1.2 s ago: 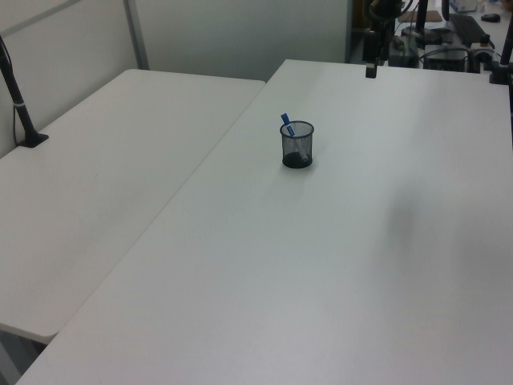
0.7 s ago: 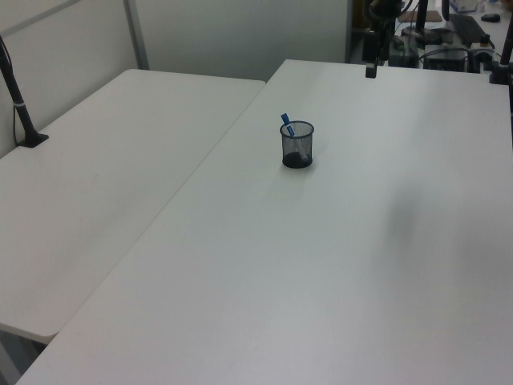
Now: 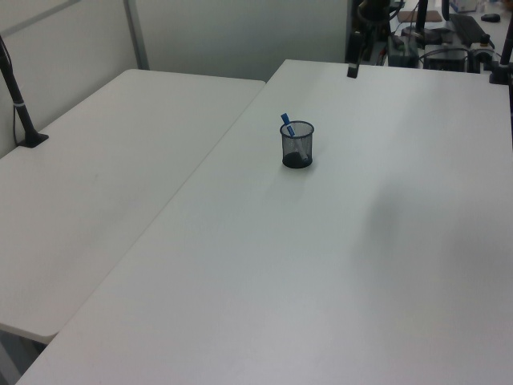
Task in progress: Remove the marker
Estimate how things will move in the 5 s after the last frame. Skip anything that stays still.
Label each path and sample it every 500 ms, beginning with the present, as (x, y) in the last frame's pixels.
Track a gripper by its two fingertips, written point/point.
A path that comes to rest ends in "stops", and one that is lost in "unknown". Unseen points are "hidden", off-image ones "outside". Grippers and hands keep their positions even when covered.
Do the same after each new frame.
blue and white marker: (295, 137) (295, 137) (295, 137) (295, 137) (295, 137) (293, 132) (290, 116) (293, 101) (297, 119) (298, 162) (300, 185)
gripper: (365, 61)/(352, 76) (326, 77)/(311, 91) (308, 92)/(292, 106) (294, 104)/(281, 116) (285, 116)/(277, 122) (280, 112)/(276, 115) (277, 95)/(274, 97) (279, 69)/(275, 71) (278, 95)/(275, 97) (274, 145)/(272, 148) (277, 165)/(274, 170)

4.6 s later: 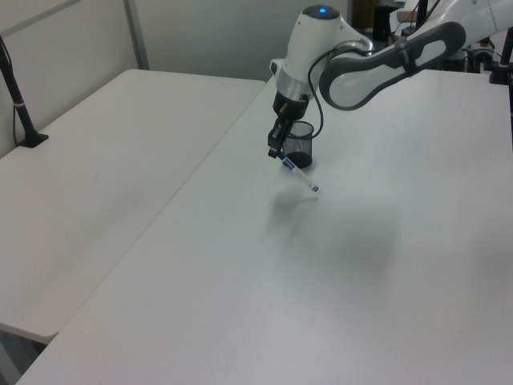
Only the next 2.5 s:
blue and white marker: (298, 172) (300, 188) stops
gripper: (275, 152)/(272, 155) (276, 166)/(273, 172) (284, 142)/(271, 162) (330, 98)/(316, 119) (370, 71)/(360, 87) (386, 63)/(377, 78)

